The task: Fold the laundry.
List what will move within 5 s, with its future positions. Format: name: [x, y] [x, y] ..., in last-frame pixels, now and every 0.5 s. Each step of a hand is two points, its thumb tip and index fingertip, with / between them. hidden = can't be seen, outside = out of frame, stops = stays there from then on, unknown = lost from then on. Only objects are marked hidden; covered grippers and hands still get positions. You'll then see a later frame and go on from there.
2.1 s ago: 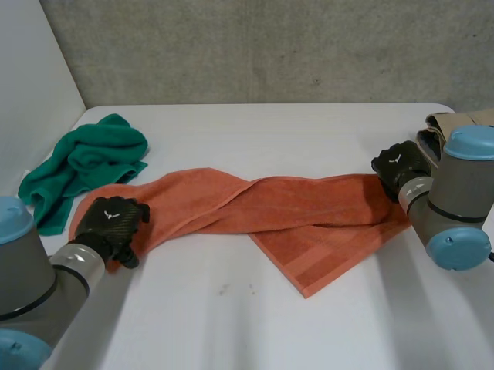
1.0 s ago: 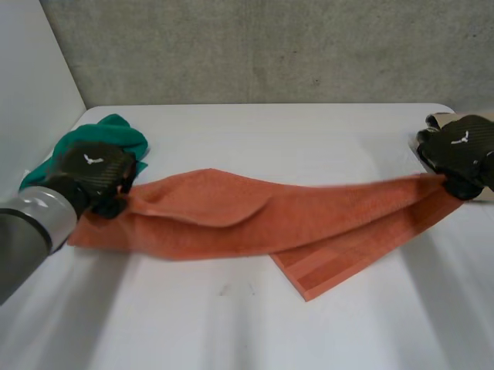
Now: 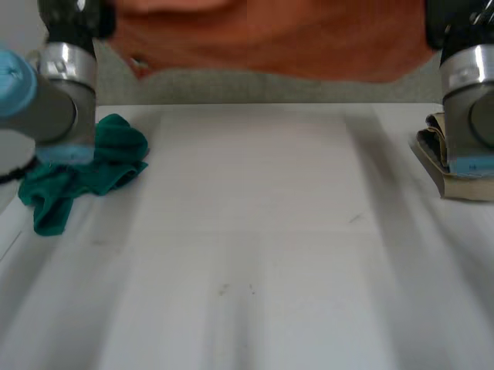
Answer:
orange towel: [270, 32] [271, 183] [288, 222] [290, 202] [290, 197] [294, 199] [311, 203] [327, 206] [318, 210] [309, 214] [300, 213]
left robot hand: [105, 32]/[111, 12] [135, 221]/[144, 200] [123, 231]/[141, 204] [156, 172]/[166, 136] [173, 181]/[186, 116] [163, 206]/[176, 134] [156, 205]/[169, 133] [150, 204]/[162, 132] [188, 215]/[203, 146] [226, 227]/[245, 161] [204, 231]/[224, 162]
right robot hand: [434, 43]/[428, 17] [437, 232]/[410, 204] [469, 234]/[439, 205] [428, 180]/[414, 151] [430, 196]/[414, 148] [422, 227]/[401, 176] [381, 195]/[357, 155] [340, 163]/[313, 134] [354, 200]/[334, 172] [368, 236]/[356, 209] [296, 237]/[278, 213]

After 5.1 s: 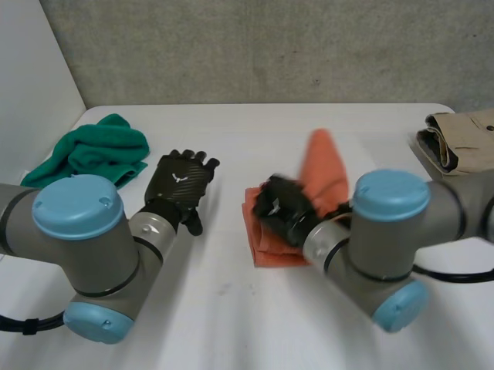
orange towel: [298, 212] [293, 219] [291, 221] [289, 223] [288, 223] [288, 223] [287, 223] [286, 208] [307, 168] [393, 101] [472, 76]
left robot hand: [197, 232]/[216, 162] [232, 177]/[253, 99] [246, 227]/[266, 155] [256, 263]/[279, 195] [255, 242]/[290, 168] [254, 221]/[301, 141] [254, 212]/[307, 129] [258, 217]/[312, 134] [260, 218]/[315, 135] [260, 217]/[314, 132] [247, 199]/[295, 113]
right robot hand: [278, 235]/[257, 212] [311, 200]/[293, 127] [315, 221]/[296, 161] [318, 240]/[298, 190] [316, 255]/[292, 199] [313, 269]/[286, 207] [307, 272]/[278, 205] [301, 243]/[278, 195] [322, 185]/[303, 153] [411, 106]/[399, 75] [492, 72]/[492, 39]

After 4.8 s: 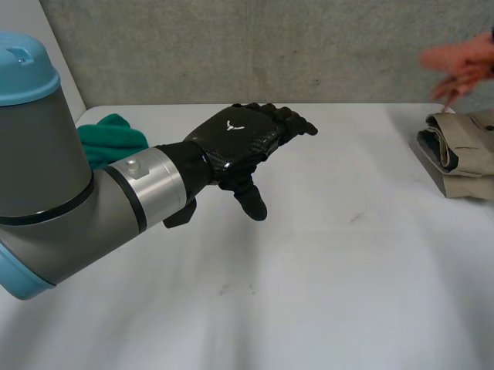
orange towel: [472, 67] [472, 89] [472, 110] [472, 127] stops
green towel: [84, 166] [84, 166] [84, 166] [100, 173] [178, 207] [256, 241] [287, 228] [287, 185] [287, 142] [294, 114] [282, 204]
left robot hand: [261, 217]/[315, 132] [226, 172]/[266, 85] [191, 128]/[217, 38] [171, 104]/[187, 13] [210, 164]/[236, 79] [248, 225]/[285, 145] [253, 216]/[287, 148] [235, 162]/[259, 111] [216, 108]/[231, 73] [189, 107]/[200, 74] [188, 246]/[206, 199]
right robot hand: [492, 73]/[492, 42] [492, 70]/[492, 34] [490, 67]/[492, 26] [479, 77]/[482, 30] [434, 139]/[423, 84] [390, 201]/[365, 139] [377, 199]/[350, 139] [385, 153]/[365, 104] [393, 108]/[379, 69] [374, 105]/[361, 72] [324, 262]/[303, 221]

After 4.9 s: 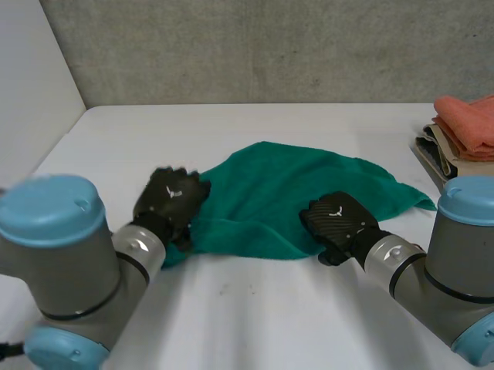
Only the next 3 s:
green towel: [283, 204] [279, 203] [278, 202] [274, 195] [266, 173] [238, 170] [273, 193]
left robot hand: [186, 247]/[205, 199] [197, 244]/[211, 202] [188, 240]/[200, 210] [168, 197]/[181, 166] [181, 145]/[194, 112] [171, 134]/[184, 97] [142, 174]/[152, 145]
right robot hand: [323, 259]/[305, 222] [330, 276]/[297, 216] [338, 266]/[308, 204] [350, 243]/[331, 180] [303, 240]/[293, 179] [334, 217]/[343, 166] [430, 192]/[419, 161]

